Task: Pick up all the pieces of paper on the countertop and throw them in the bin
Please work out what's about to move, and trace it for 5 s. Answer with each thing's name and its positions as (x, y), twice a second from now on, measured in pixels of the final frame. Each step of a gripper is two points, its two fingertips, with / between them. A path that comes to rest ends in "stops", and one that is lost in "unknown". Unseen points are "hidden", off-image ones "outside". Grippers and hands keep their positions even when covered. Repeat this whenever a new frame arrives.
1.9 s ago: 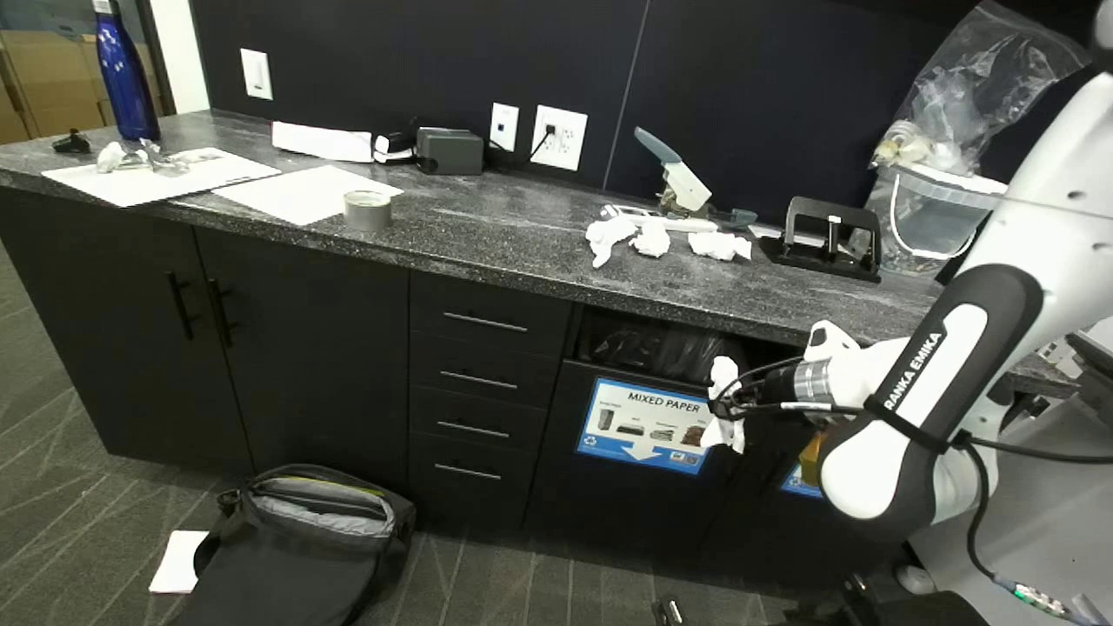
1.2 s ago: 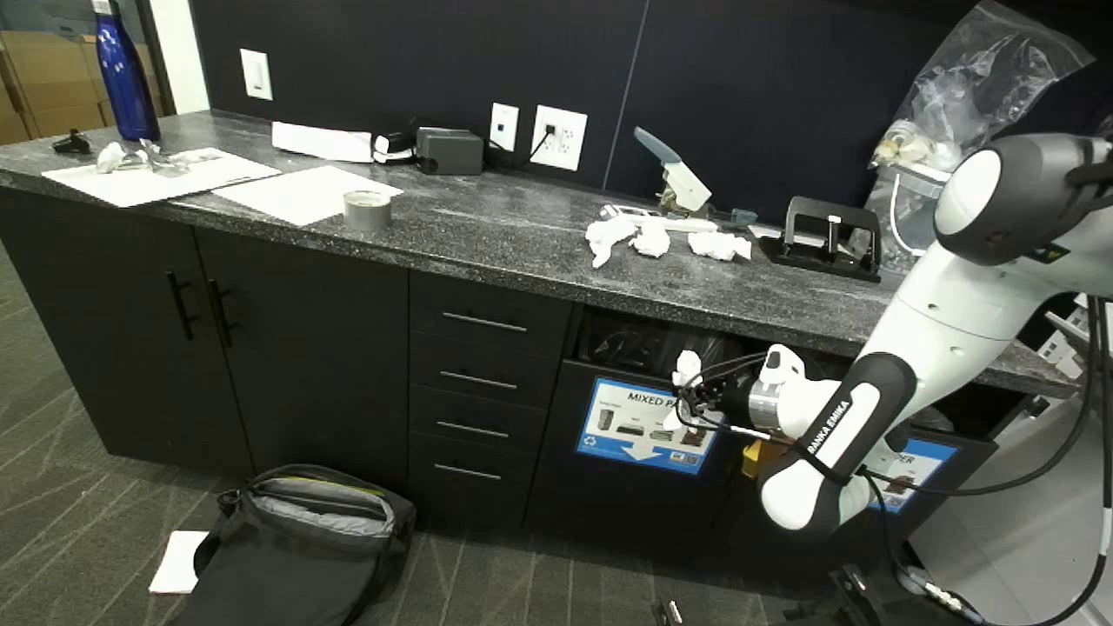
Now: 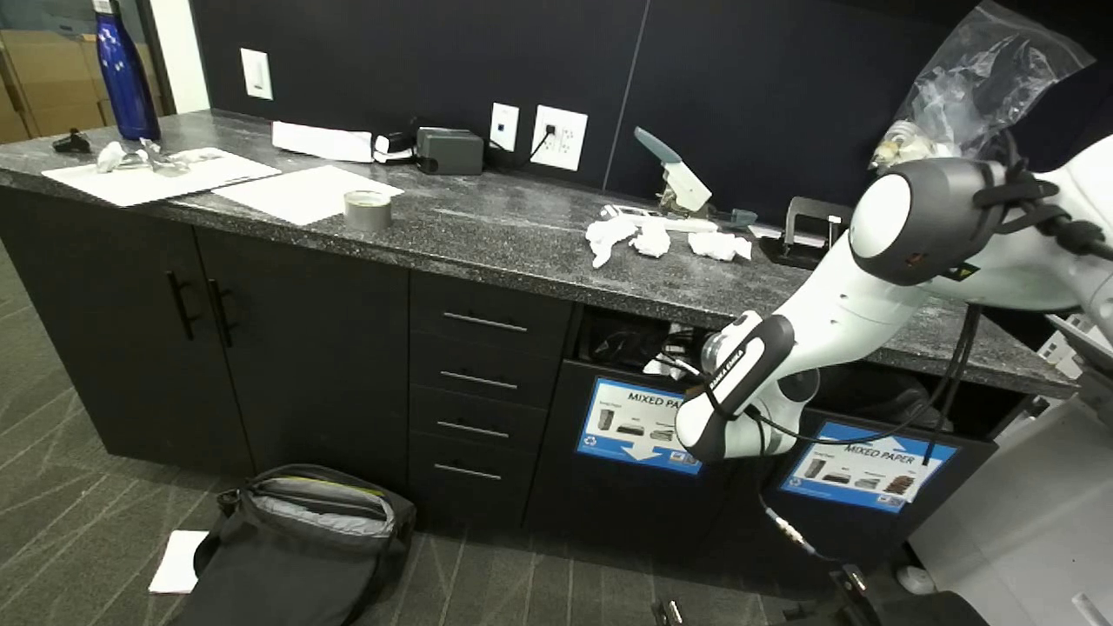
gripper: (677, 343)/(662, 343) (688, 341)/(653, 339) (680, 351)/(642, 347) (677, 351)/(632, 345) (675, 286)/(627, 283) (700, 209)/(656, 194) (731, 230)/(698, 207) (724, 233)/(703, 205) (730, 246)/(712, 219) (736, 261)/(719, 235) (739, 270)/(725, 251)

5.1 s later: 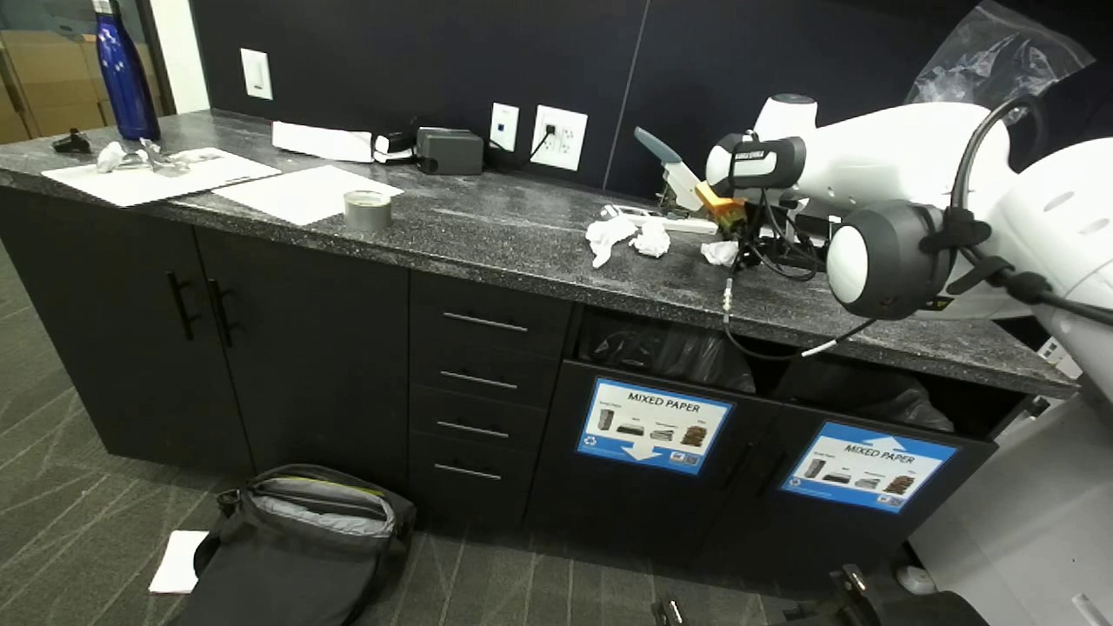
crumpled white paper: (723, 252) (706, 256) (690, 260) (686, 268) (725, 278) (768, 305) (785, 346) (759, 320) (724, 321) (700, 372) (676, 402)
gripper: (740, 271)/(726, 253) (736, 273)/(732, 271) (703, 274)/(698, 273) (690, 286)/(685, 285) (744, 289)/(737, 290) (789, 324)/(781, 326) (828, 373)/(820, 376) (783, 334)/(776, 336) (742, 335)/(736, 335) (710, 404)/(705, 405) (675, 420)/(670, 422)

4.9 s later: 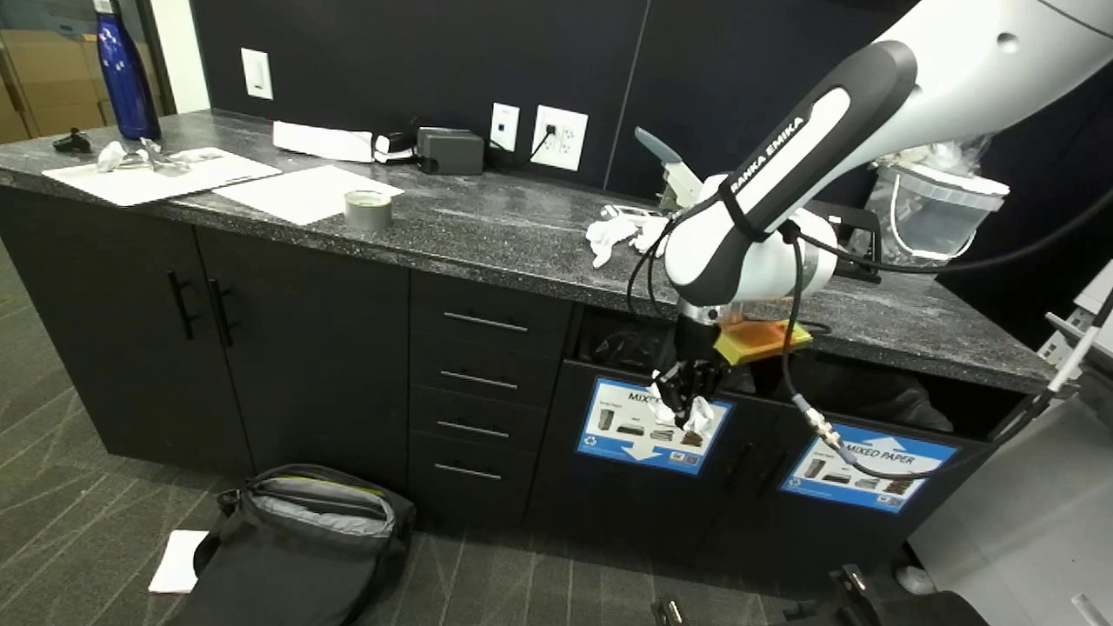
crumpled white paper: (683, 405) (656, 392) (630, 374) hidden hidden hidden hidden hidden hidden hidden hidden
gripper: (687, 425)/(682, 427) (650, 416)/(646, 417) (635, 403)/(630, 404) (639, 356)/(634, 357) (646, 343)/(641, 343) (659, 338)/(637, 337) (669, 342)/(628, 342) (670, 357)/(628, 363) (676, 328)/(632, 334) (689, 222)/(641, 212) (700, 215)/(657, 201)

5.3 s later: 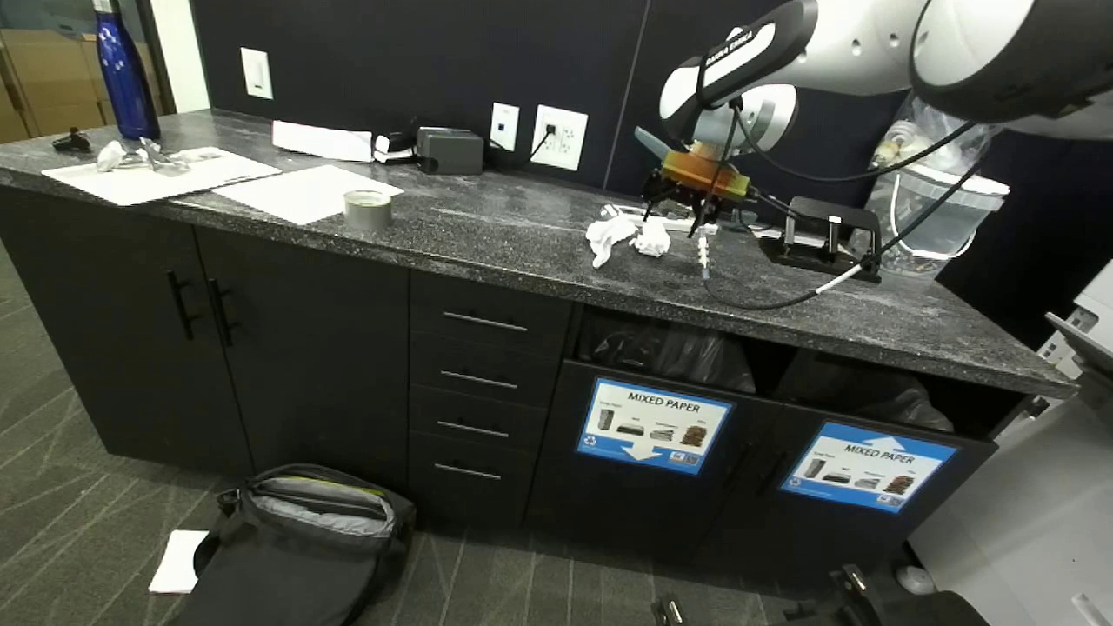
small crumpled white paper: (650, 240) (650, 240) (653, 240) (661, 243) (663, 250) (671, 271) (673, 300) (670, 333) (678, 389) (683, 419) (672, 389)
gripper: (690, 234)/(648, 220) (676, 242)/(636, 228) (673, 256)/(642, 248) (673, 253)/(657, 250) (671, 259)/(663, 258) (682, 278)/(675, 277) (687, 302)/(679, 302) (684, 340)/(676, 340) (685, 392)/(676, 392) (707, 453)/(699, 454) (678, 408)/(671, 410)

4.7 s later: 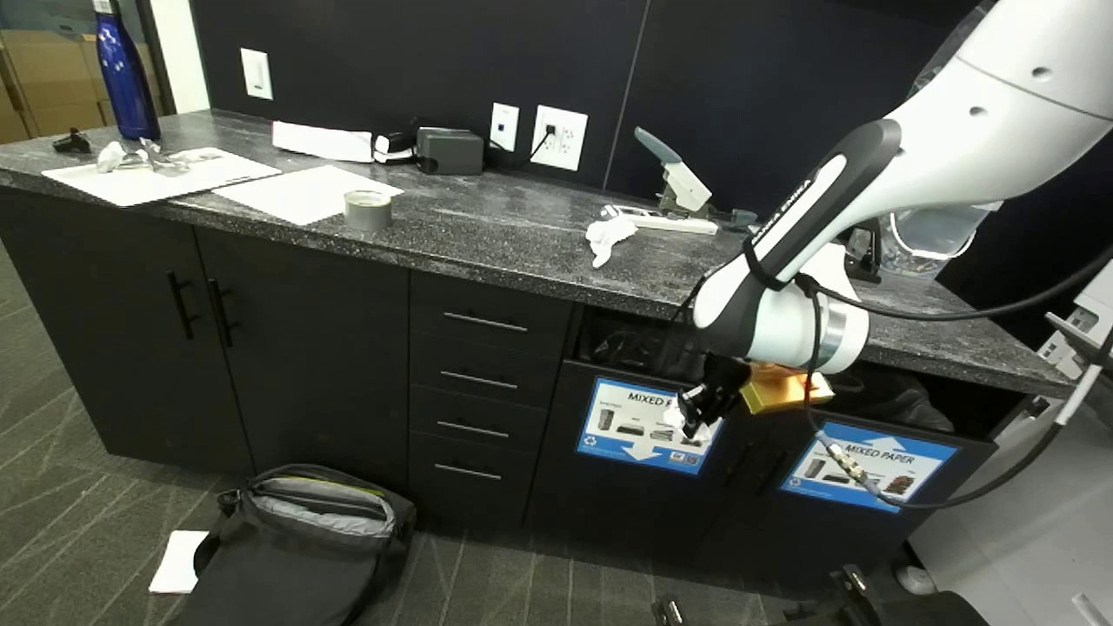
small crumpled white paper: (680, 414) (665, 367) hidden hidden hidden hidden hidden hidden hidden hidden hidden
gripper: (696, 433)/(689, 435) (672, 384)/(665, 385) (666, 371)/(658, 371) (655, 355)/(647, 354) (675, 347)/(648, 342) (680, 358)/(638, 355) (660, 348)/(618, 349) (655, 294)/(612, 294) (632, 211)/(586, 201) (622, 228)/(579, 222) (625, 248)/(588, 249)

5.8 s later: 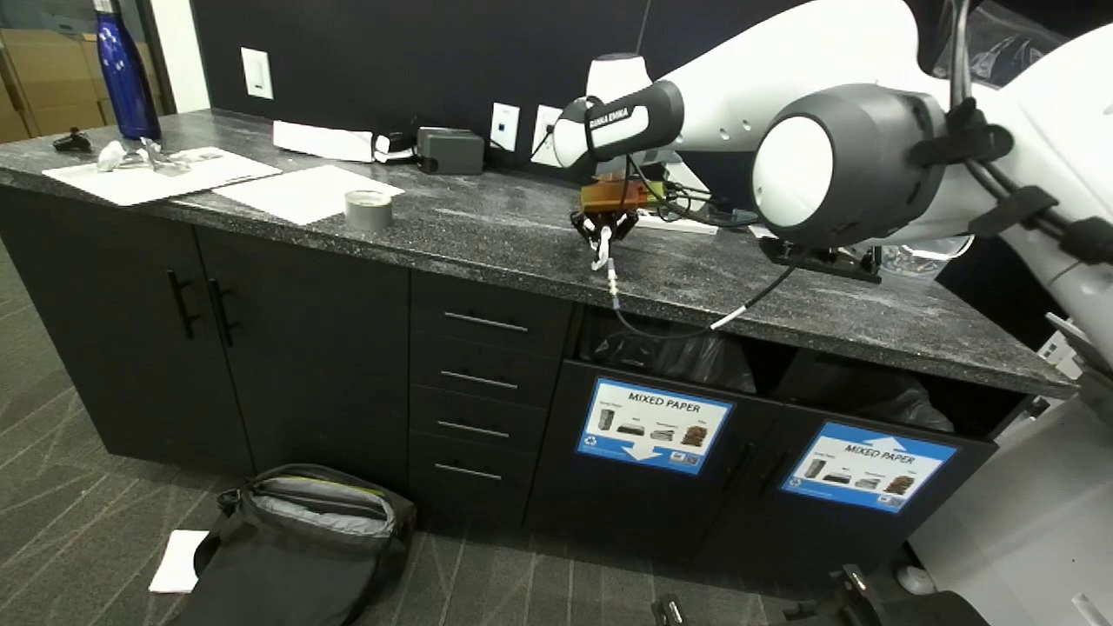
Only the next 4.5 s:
long crumpled white paper: (603, 238) (622, 253) (643, 272) (679, 320) (715, 367) (709, 416) (681, 390) (659, 364) (649, 350) (645, 346)
gripper: (605, 254)/(602, 254) (622, 269)/(617, 269) (644, 291)/(639, 291) (672, 328)/(667, 328) (721, 402)/(716, 402) (712, 454)/(707, 455) (671, 436)/(667, 438) (667, 383)/(664, 385) (670, 362)/(666, 362) (672, 351)/(668, 351)

